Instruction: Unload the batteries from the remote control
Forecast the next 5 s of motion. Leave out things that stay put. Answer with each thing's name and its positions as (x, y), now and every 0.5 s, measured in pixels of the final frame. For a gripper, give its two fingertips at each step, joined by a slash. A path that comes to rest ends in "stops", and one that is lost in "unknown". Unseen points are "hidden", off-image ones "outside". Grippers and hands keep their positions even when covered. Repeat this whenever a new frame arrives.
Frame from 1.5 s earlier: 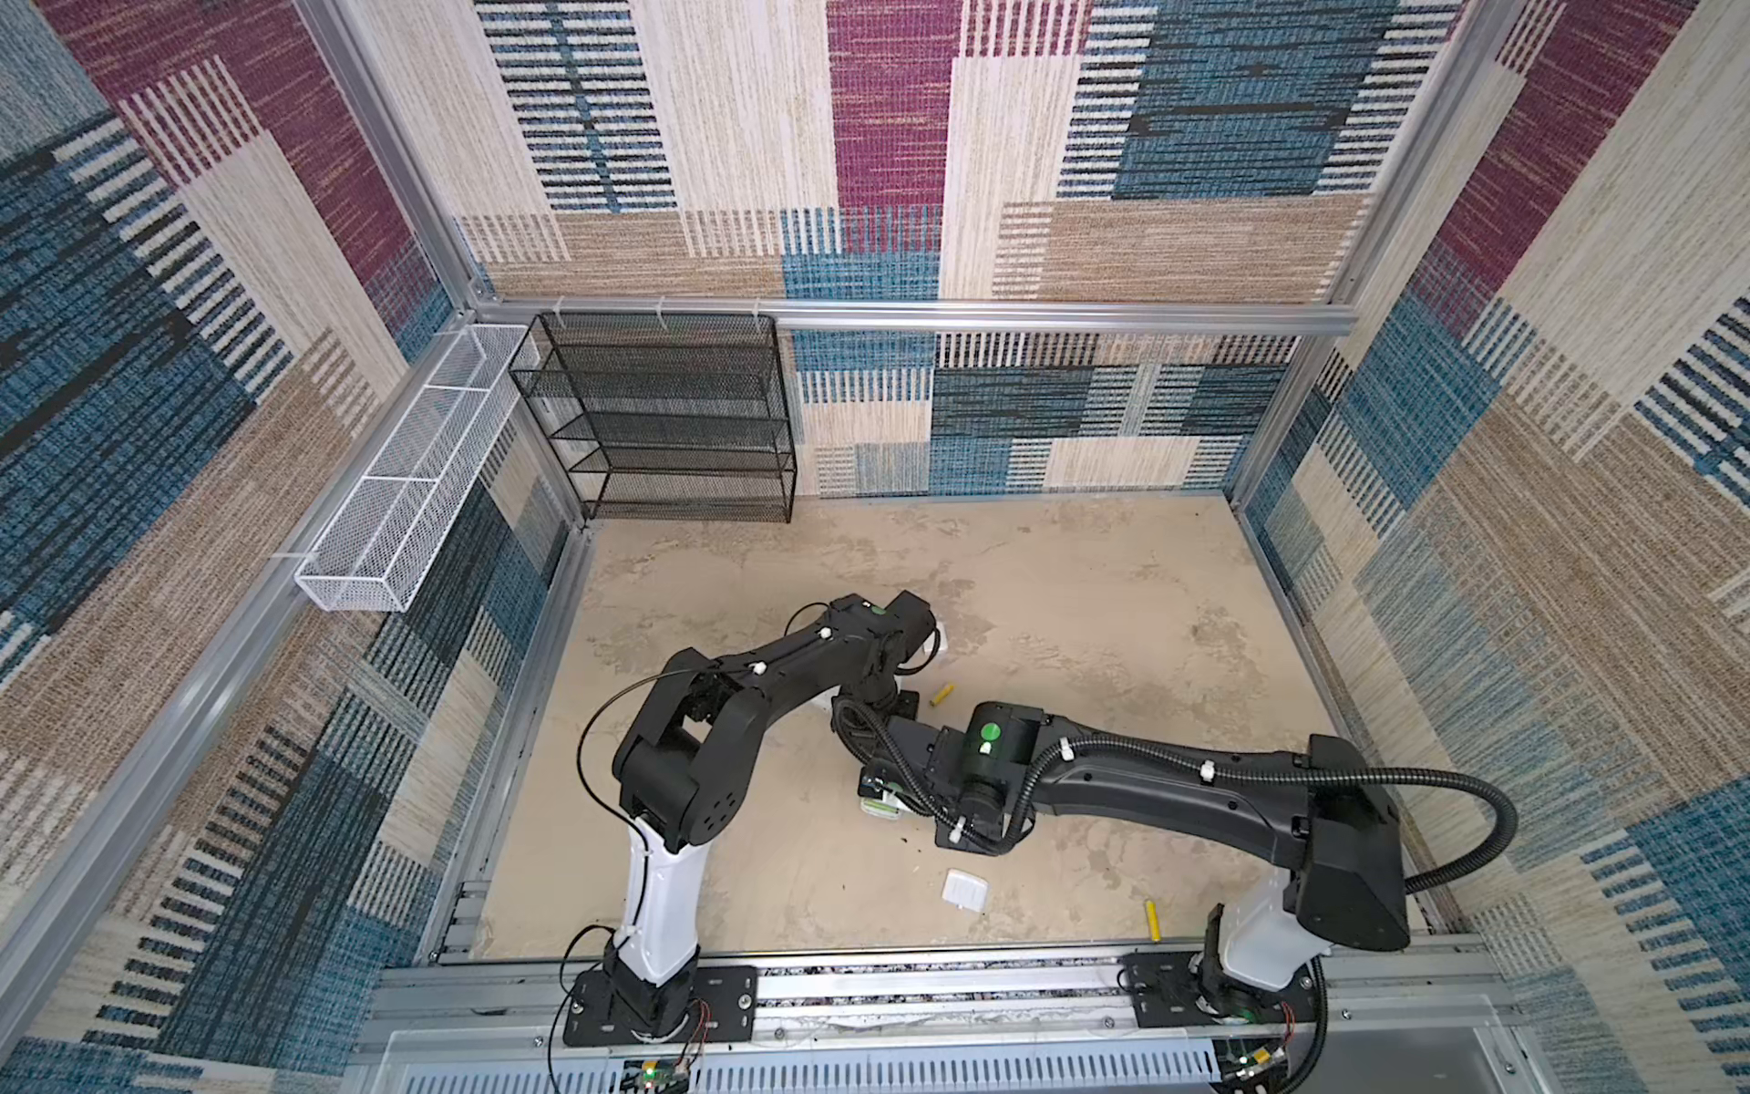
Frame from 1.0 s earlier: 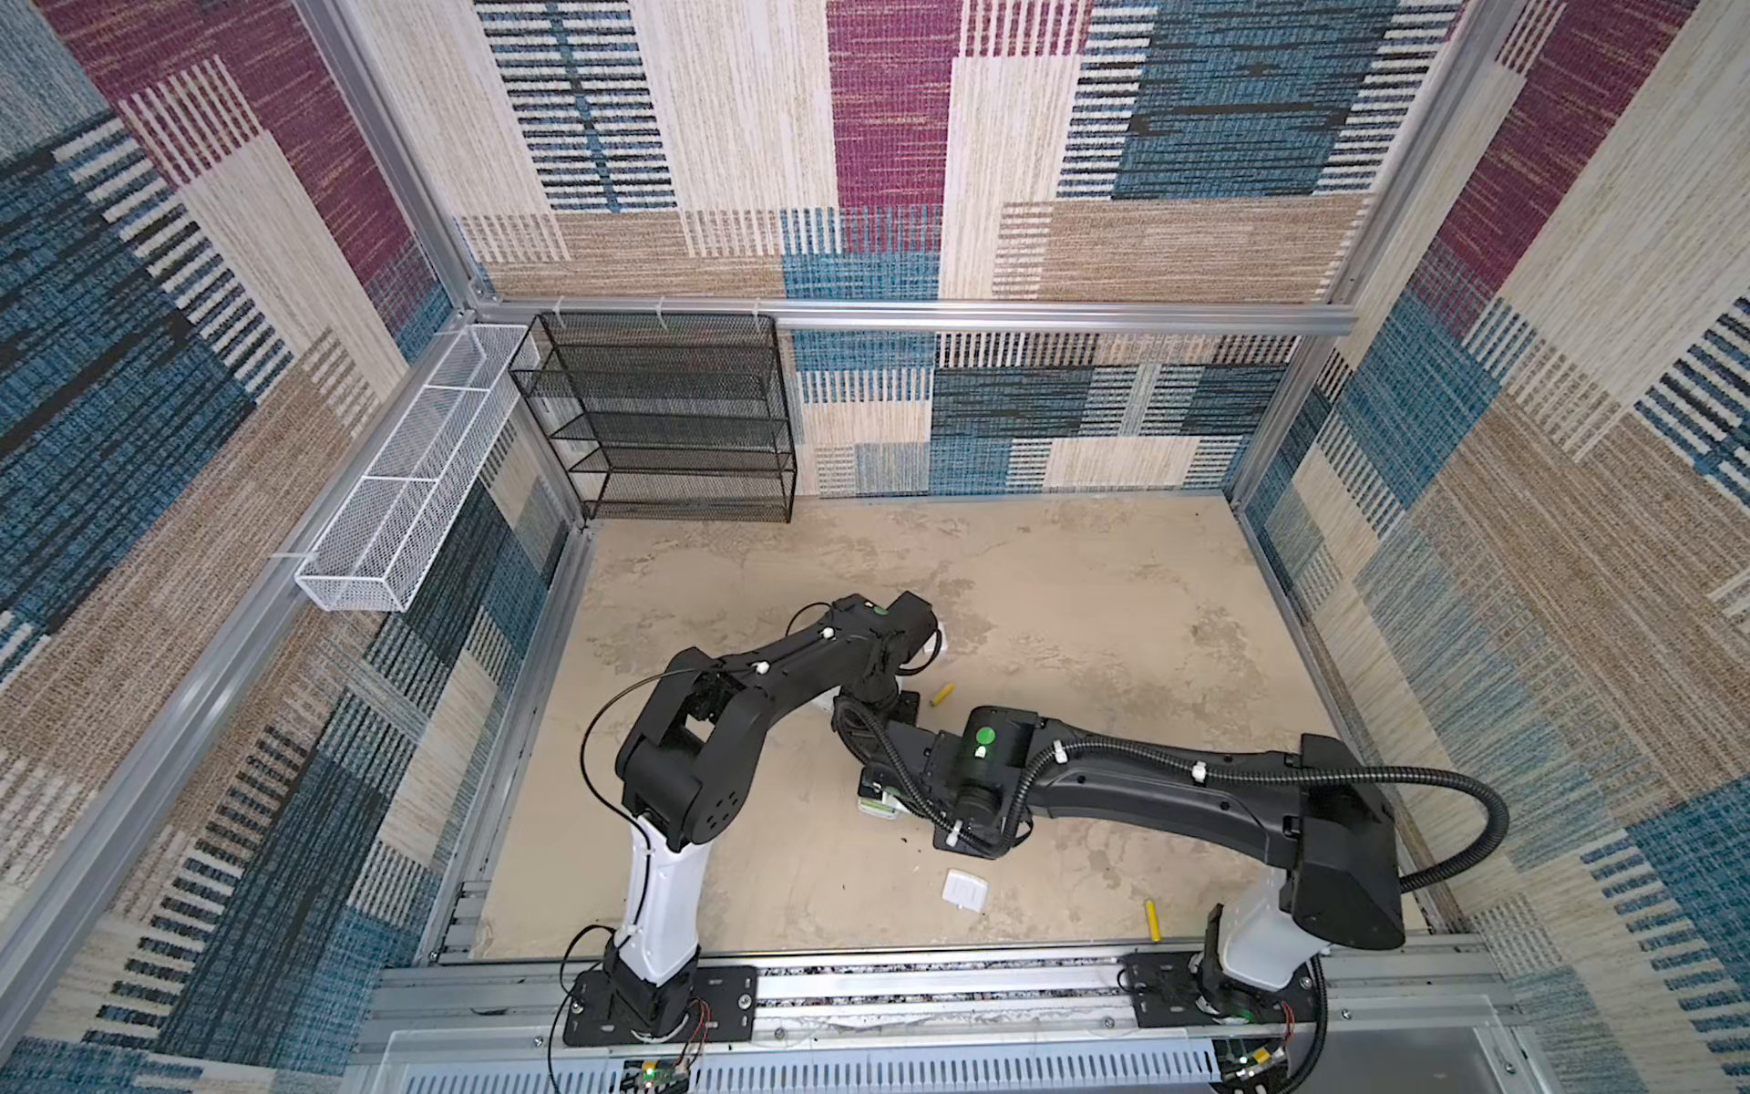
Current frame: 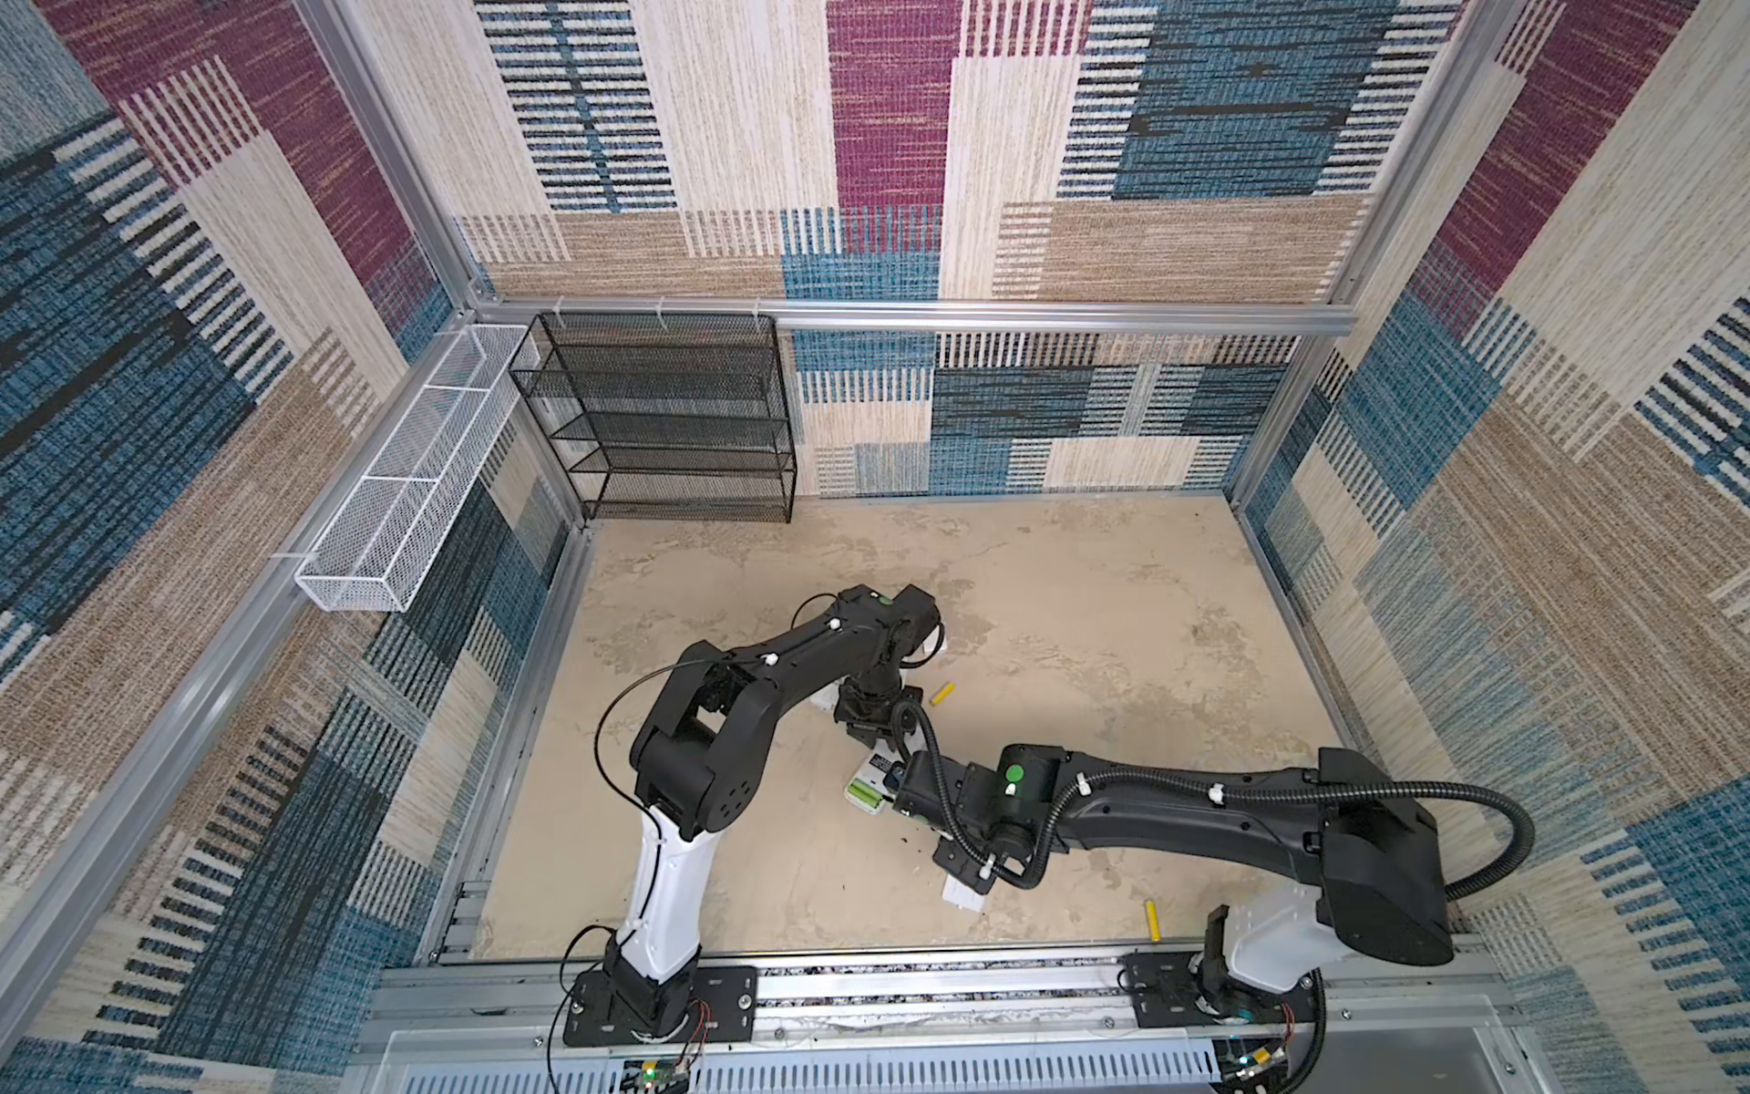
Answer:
red-handled screwdriver: (911, 804) (909, 802) (908, 799) (903, 820) (909, 839) (911, 838) (908, 835) (908, 834) (909, 827) (915, 808) (932, 796)
robot's left gripper: (874, 751)/(893, 754) (874, 750)/(893, 753) (874, 750)/(892, 753) (874, 748)/(890, 751) (872, 741)/(889, 744) (868, 738)/(883, 741) (868, 738)/(883, 741) (867, 739)/(883, 742) (868, 740)/(883, 743) (857, 738)/(886, 744) (850, 707)/(916, 722)
robot's right gripper: (962, 849)/(970, 835) (956, 859)/(966, 847) (932, 838)/(943, 828) (924, 857)/(934, 846) (934, 883)/(945, 873) (931, 877)/(943, 868) (934, 873)/(947, 865) (935, 873)/(947, 864) (933, 864)/(944, 856) (929, 853)/(940, 844) (954, 844)/(965, 836)

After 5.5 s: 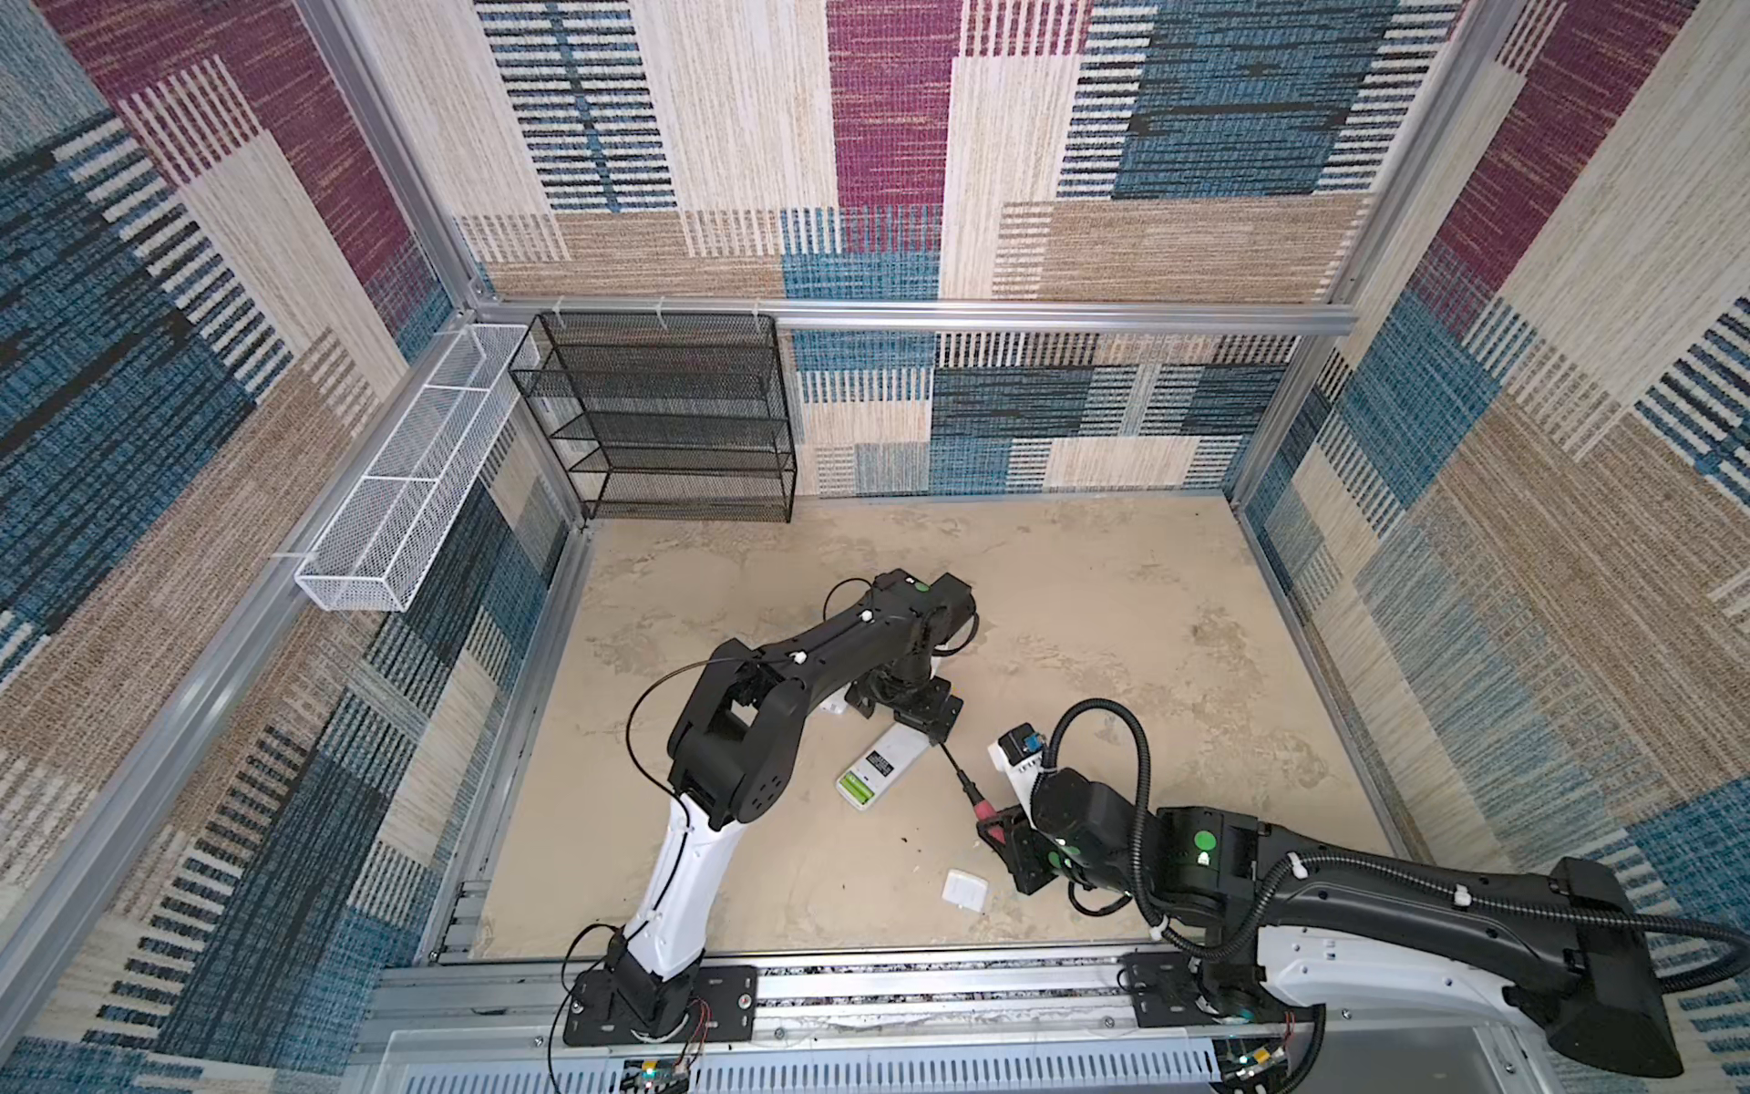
red-handled screwdriver: (971, 793) (976, 788) (961, 778) (934, 799) (913, 834) (920, 828) (940, 799) (939, 792) (933, 797) (935, 793) (926, 775)
green battery: (856, 790) (859, 793) (877, 791) (891, 779) (891, 779) (894, 766) (897, 747) (896, 744) (893, 739) stops
green battery: (859, 785) (861, 788) (875, 785) (884, 777) (885, 777) (887, 766) (891, 749) stops
robot's left gripper: (872, 715)/(934, 742) (860, 714)/(919, 745) (819, 709)/(877, 737) (781, 720)/(839, 745) (765, 729)/(825, 747) (776, 710)/(844, 727) (785, 719)/(850, 741) (807, 748)/(868, 776) (810, 766)/(862, 792) (815, 781)/(854, 802) (818, 785)/(853, 804)
robot's right gripper: (980, 829)/(992, 823) (985, 827)/(997, 820) (985, 826)/(997, 819) (957, 842)/(968, 833) (928, 881)/(937, 871) (944, 867)/(955, 859) (962, 833)/(972, 826) (956, 829)/(967, 821) (949, 834)/(960, 827) (953, 831)/(964, 824) (945, 808)/(956, 801)

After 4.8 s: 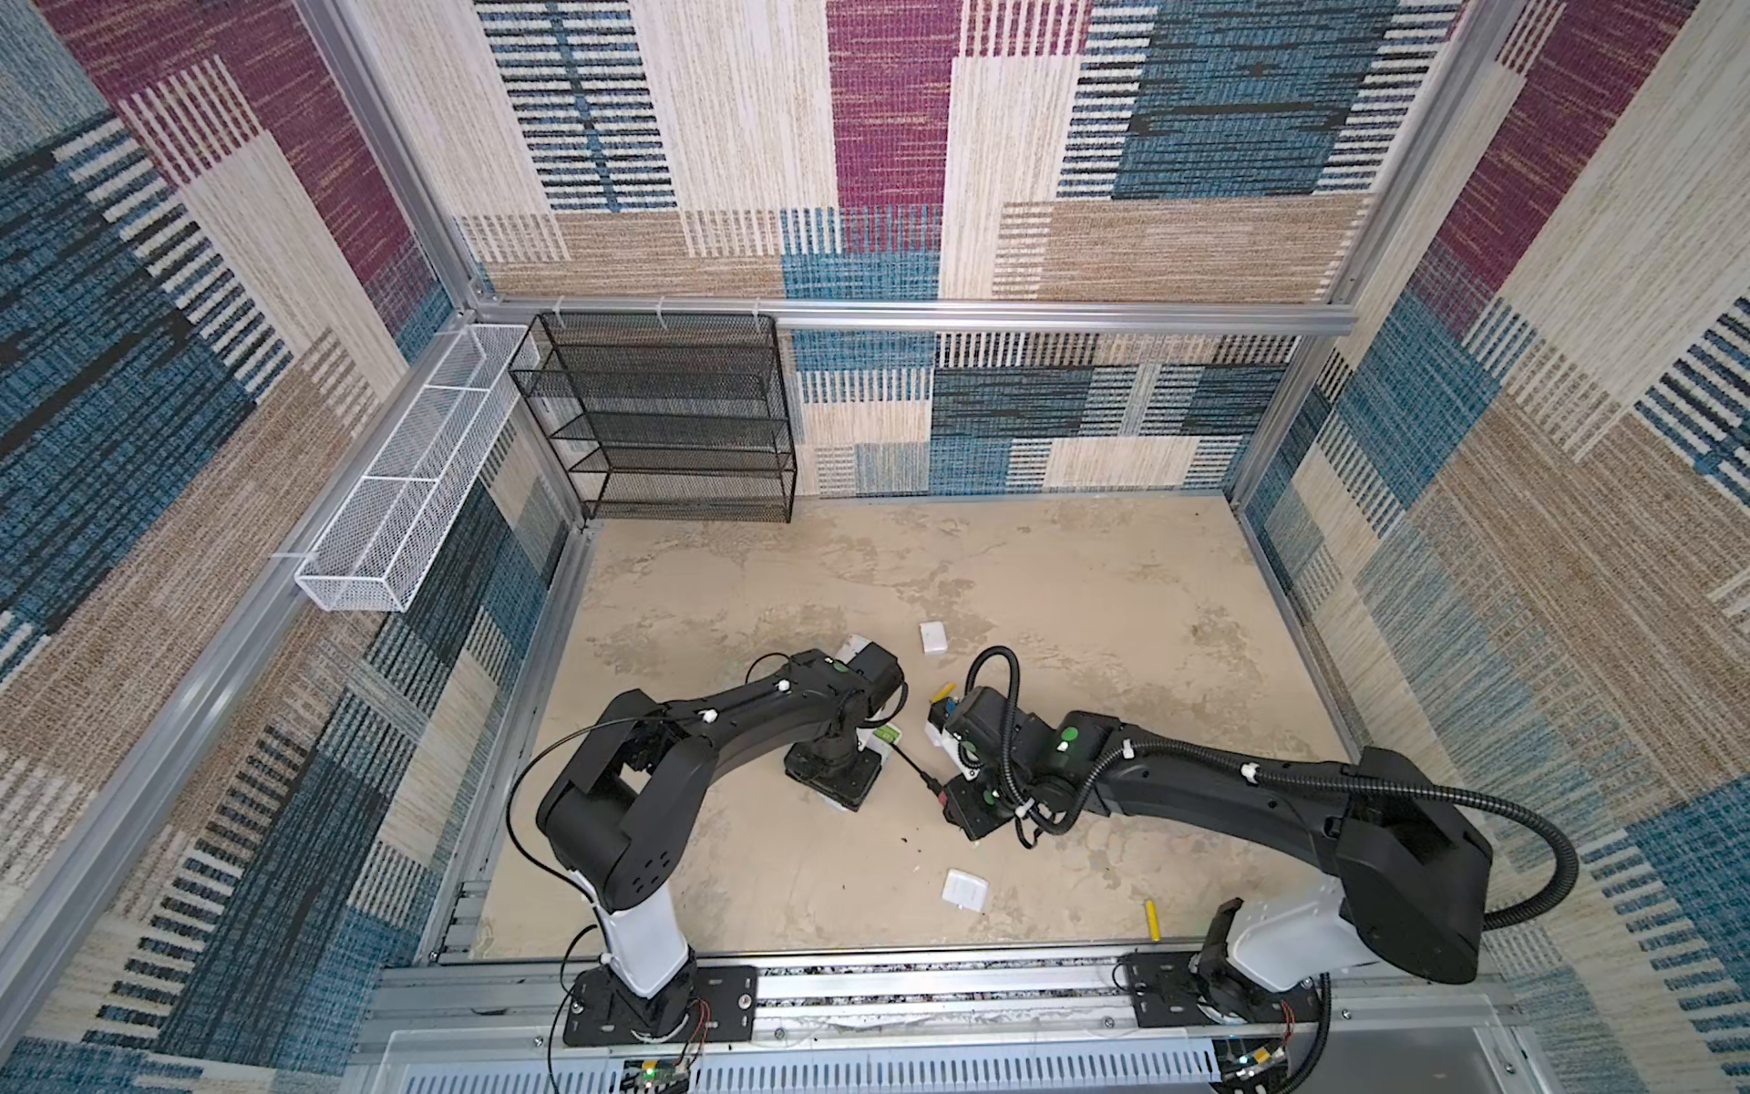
red-handled screwdriver: (927, 779) (924, 769) (924, 777) (930, 771) (925, 767) (928, 764) (938, 749) (962, 730) (943, 753) (925, 771) (917, 770)
robot's right gripper: (948, 815)/(959, 809) (943, 801)/(954, 795) (945, 814)/(956, 807) (945, 802)/(957, 796) (937, 795)/(948, 789) (943, 794)/(954, 788) (946, 779)/(956, 774) (975, 763)/(986, 758) (953, 796)/(963, 791) (940, 802)/(951, 797) (928, 801)/(940, 798)

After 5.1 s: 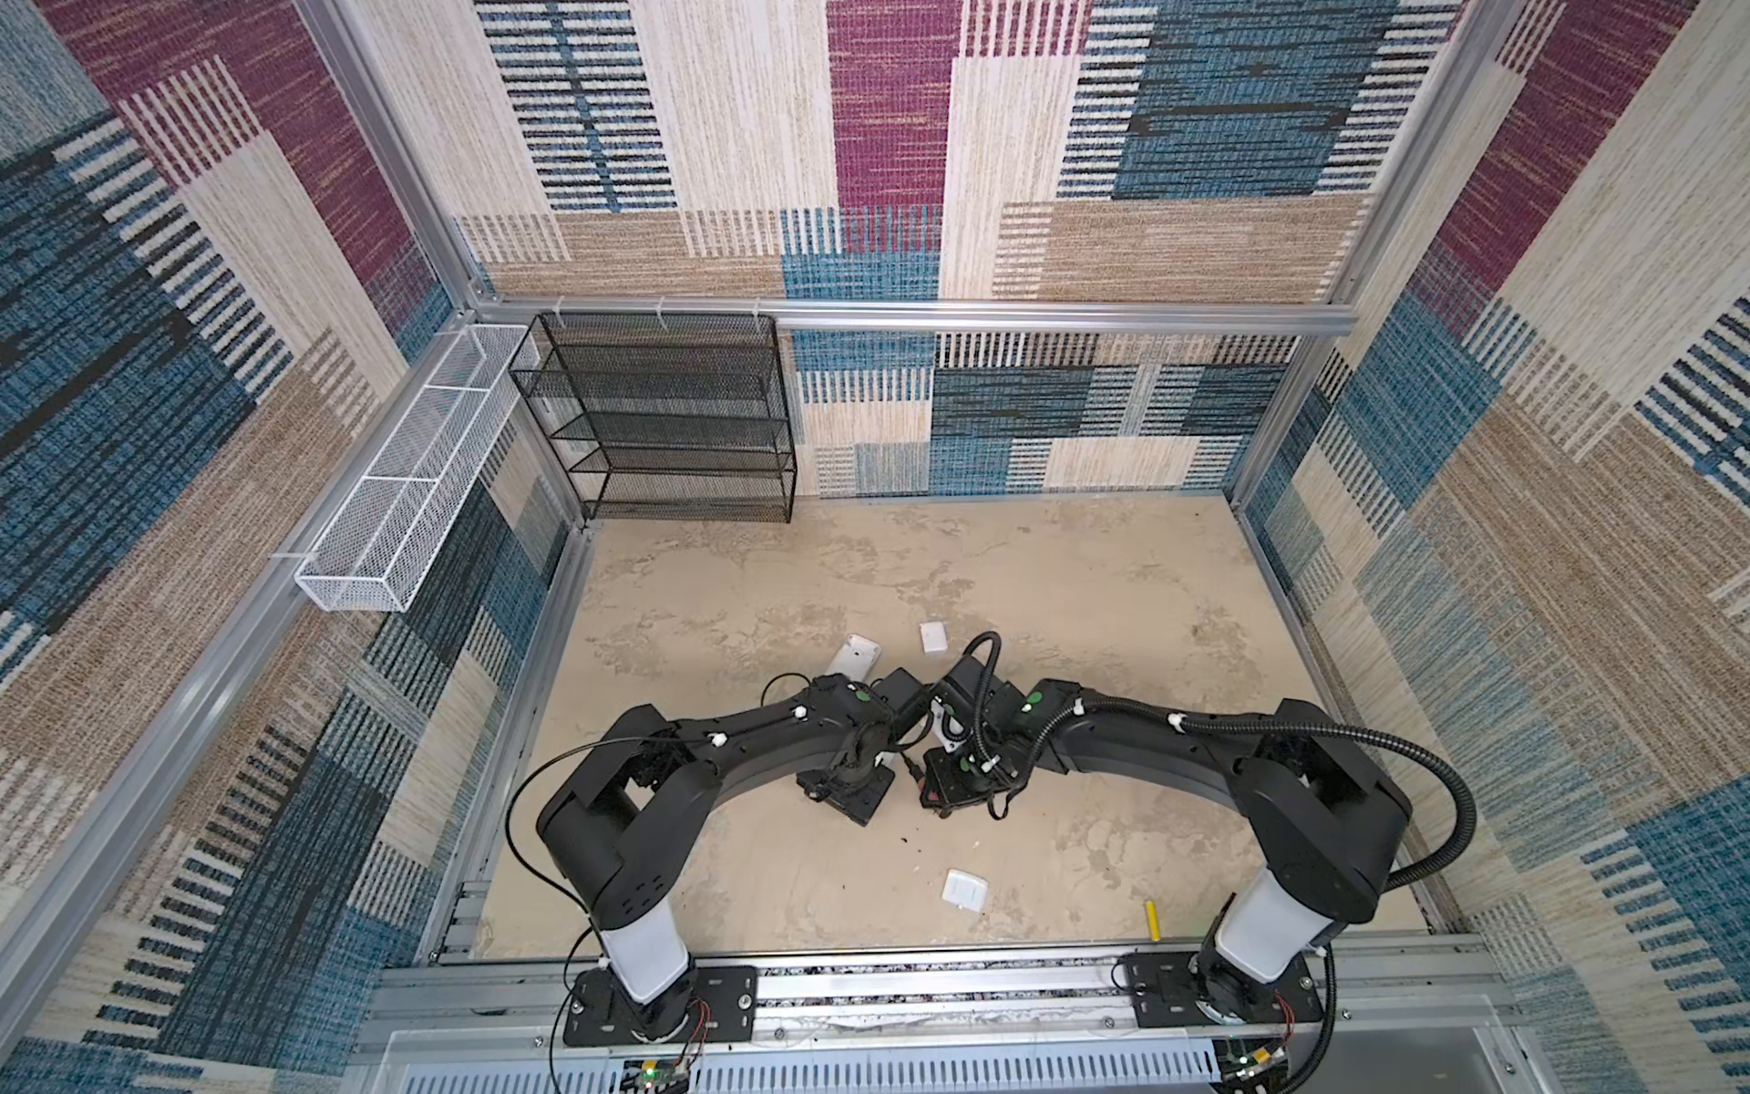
red-handled screwdriver: (916, 769) (916, 766) (922, 758) (957, 719) (997, 716) (1014, 722) stops
robot's left gripper: (826, 789)/(860, 811) (826, 790)/(860, 811) (826, 790)/(859, 811) (824, 788)/(858, 810) (830, 773)/(864, 793) (827, 765)/(875, 792) (831, 747)/(887, 777) (775, 688)/(845, 709) (633, 701)/(709, 690) (620, 703)/(691, 689) (629, 676)/(698, 661)
robot's right gripper: (925, 800)/(937, 797) (923, 792)/(935, 789) (928, 783)/(939, 780) (944, 756)/(956, 754) (1009, 743)/(1022, 741) (1018, 753)/(1031, 751) (1008, 754)/(1033, 749) (1005, 687)/(1069, 676) (1093, 651)/(1162, 651) (1107, 632)/(1174, 630) (1118, 643)/(1184, 638)

